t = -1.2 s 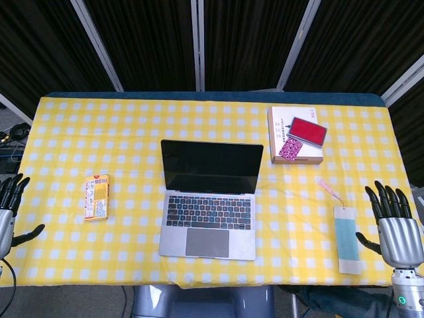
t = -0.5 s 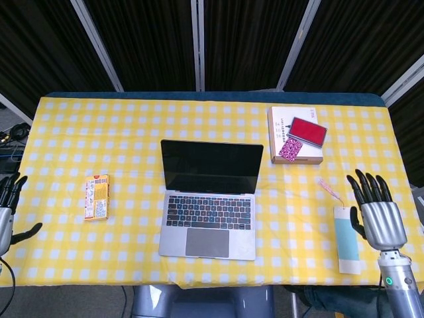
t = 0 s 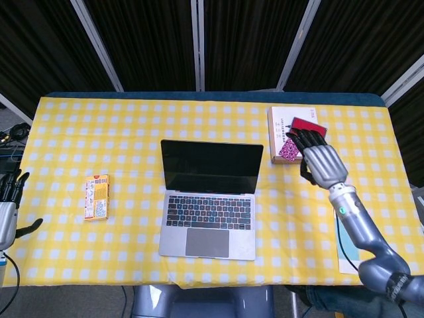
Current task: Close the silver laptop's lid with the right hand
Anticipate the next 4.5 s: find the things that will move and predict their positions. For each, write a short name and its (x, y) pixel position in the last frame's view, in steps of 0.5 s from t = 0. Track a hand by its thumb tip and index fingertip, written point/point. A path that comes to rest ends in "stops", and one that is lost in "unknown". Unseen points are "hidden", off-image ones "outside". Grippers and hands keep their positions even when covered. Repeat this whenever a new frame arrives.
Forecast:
silver laptop: (210, 198) (210, 198) (210, 199) (208, 204) (205, 215) (205, 226) stops
right robot hand: (303, 162)/(287, 134) (257, 144)/(240, 123) (245, 151)/(228, 136) (238, 160)/(221, 146) (233, 183)/(213, 171) (231, 218)/(210, 208) (231, 240)/(210, 231) (231, 248)/(211, 241) (233, 250)/(213, 245) (245, 233)/(220, 217)

